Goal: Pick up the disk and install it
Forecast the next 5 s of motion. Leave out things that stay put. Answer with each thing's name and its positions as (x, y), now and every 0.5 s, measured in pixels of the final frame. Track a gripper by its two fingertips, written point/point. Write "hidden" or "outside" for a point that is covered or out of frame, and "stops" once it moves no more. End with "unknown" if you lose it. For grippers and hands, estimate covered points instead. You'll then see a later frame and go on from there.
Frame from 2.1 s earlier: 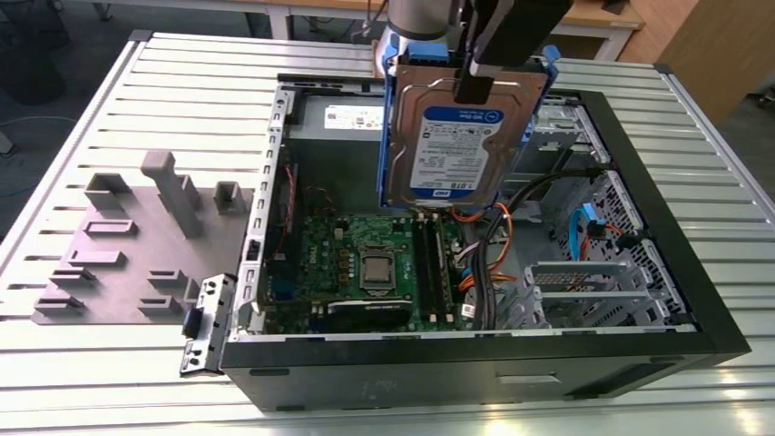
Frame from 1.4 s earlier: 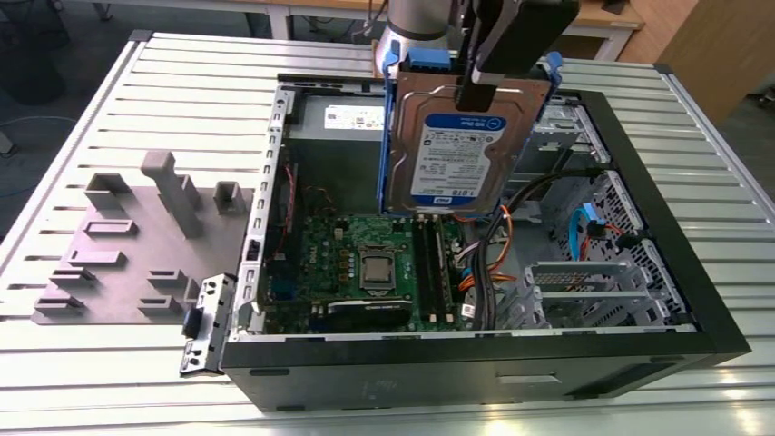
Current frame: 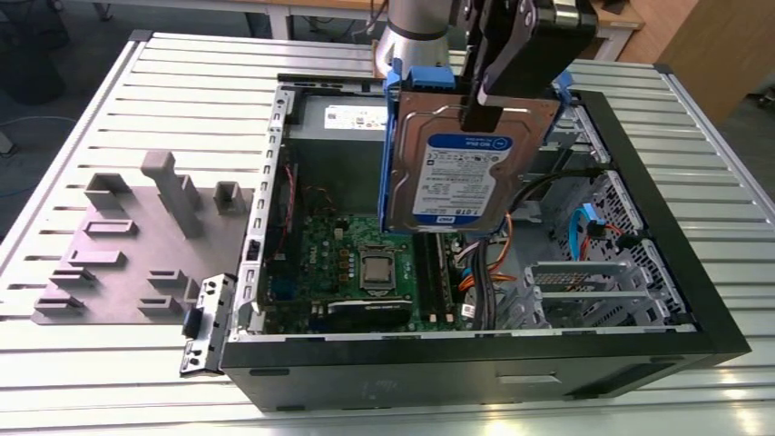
hard disk in blue caddy: (464, 156) (465, 161) (465, 163) (465, 163) (464, 161) (464, 158) (465, 157) (466, 157) (471, 158) (480, 159) (490, 160)
black robot gripper: (478, 130)/(476, 119) (479, 135)/(477, 124) (480, 137)/(478, 126) (481, 137)/(478, 126) (480, 135)/(477, 124) (479, 134)/(476, 123) (479, 133)/(477, 122) (481, 133)/(479, 122) (485, 134)/(483, 123) (495, 134)/(493, 124) (507, 135)/(504, 124)

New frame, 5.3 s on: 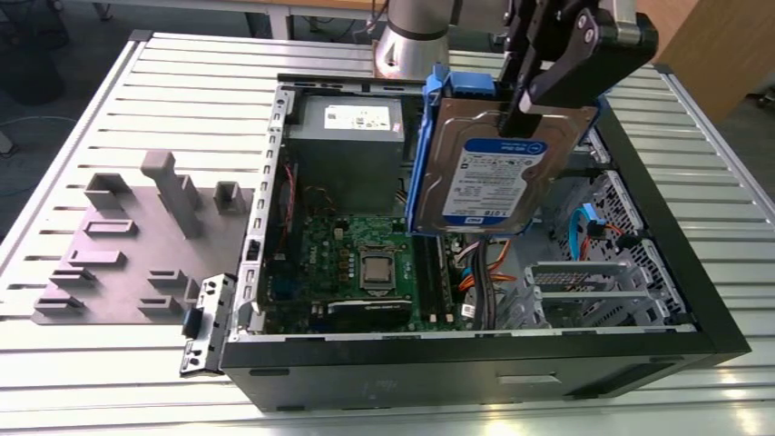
hard disk in blue caddy: (496, 161) (505, 161) (506, 161) (507, 163) (509, 167) (510, 170) (510, 171) (512, 171) (518, 171) (525, 175) (533, 181)
black robot gripper: (515, 136)/(511, 125) (524, 137)/(521, 126) (525, 137)/(522, 126) (526, 140)/(523, 129) (528, 144)/(524, 133) (530, 147)/(526, 136) (530, 148)/(527, 137) (533, 148)/(529, 137) (539, 149)/(535, 138) (547, 155)/(543, 143) (556, 162)/(552, 150)

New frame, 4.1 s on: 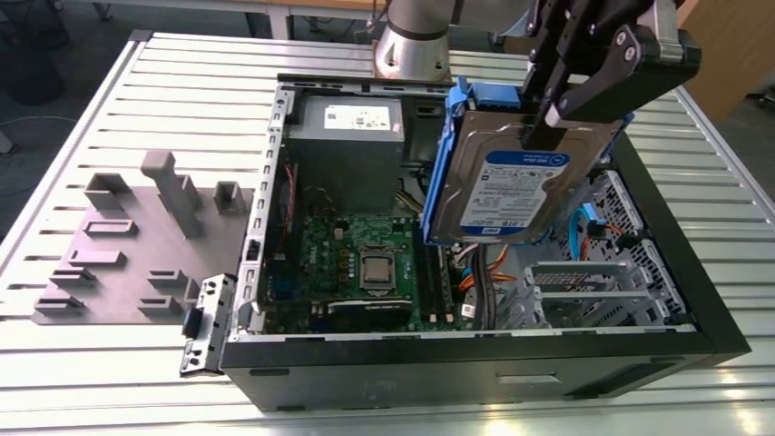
hard disk in blue caddy: (519, 171) (527, 177) (534, 182) (541, 188) (549, 194) (556, 207) (565, 215) (576, 219) (584, 219) (592, 219) (600, 218)
black robot gripper: (540, 149)/(536, 138) (549, 156)/(545, 145) (558, 163)/(553, 151) (566, 170)/(562, 158) (575, 177)/(570, 165) (584, 192)/(579, 180) (595, 200)/(590, 188) (609, 205)/(603, 193) (620, 204)/(613, 192) (630, 204)/(623, 192) (640, 204)/(634, 192)

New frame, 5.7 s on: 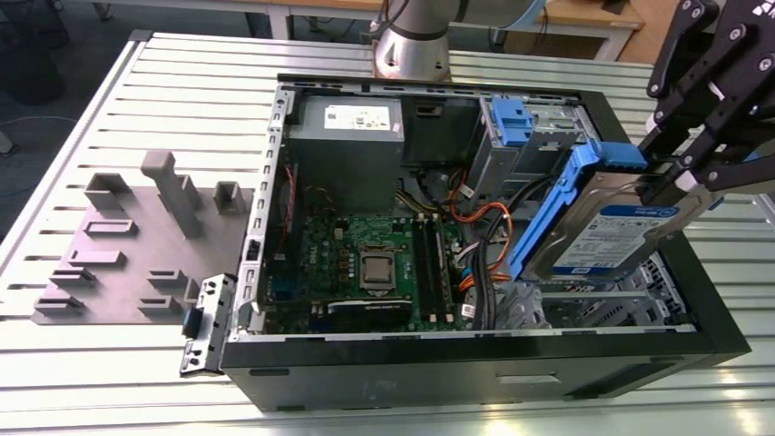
hard disk in blue caddy: (612, 218) (626, 219) (637, 221) (639, 223) (639, 224) (638, 225) (634, 231) (629, 236) (625, 240) (620, 245) (614, 251)
black robot gripper: (655, 203)/(648, 191) (671, 207)/(664, 195) (684, 210)/(677, 198) (686, 212)/(679, 200) (686, 214)/(679, 201) (684, 214)/(677, 202) (678, 220)/(671, 208) (672, 226)/(665, 214) (666, 231)/(659, 219) (659, 237)/(652, 225) (651, 244)/(644, 232)

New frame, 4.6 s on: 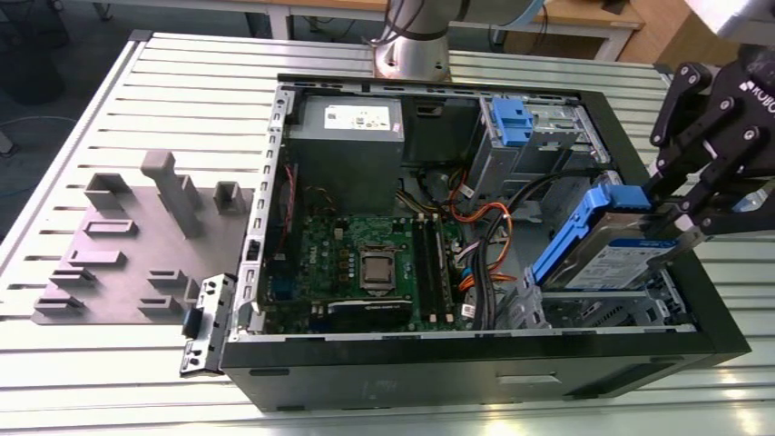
hard disk in blue caddy: (619, 246) (613, 252) (607, 258) (601, 263) (596, 268) (592, 272) (588, 277) (585, 280) (581, 283) stops
black robot gripper: (658, 239)/(650, 226) (650, 245)/(642, 233) (642, 252)/(635, 240) (633, 259)/(627, 247) (627, 264)/(621, 252) (620, 270)/(614, 257) (614, 275)/(608, 263) (610, 279)/(603, 267) (605, 284)/(599, 272) stops

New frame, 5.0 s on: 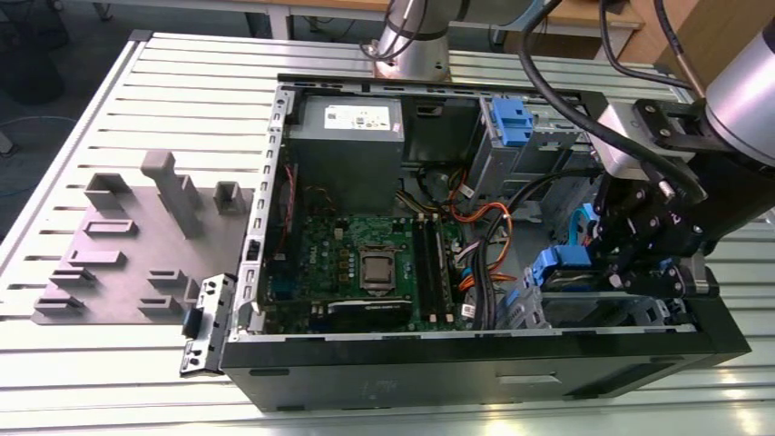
black robot gripper: (601, 288)/(595, 276) (601, 291)/(592, 268) (602, 292)/(590, 262) (603, 291)/(591, 261) (604, 290)/(591, 260) (605, 290)/(592, 259) (606, 289)/(593, 258) (608, 287)/(594, 256) (611, 284)/(597, 253) (614, 281)/(601, 249) (618, 278)/(605, 246)

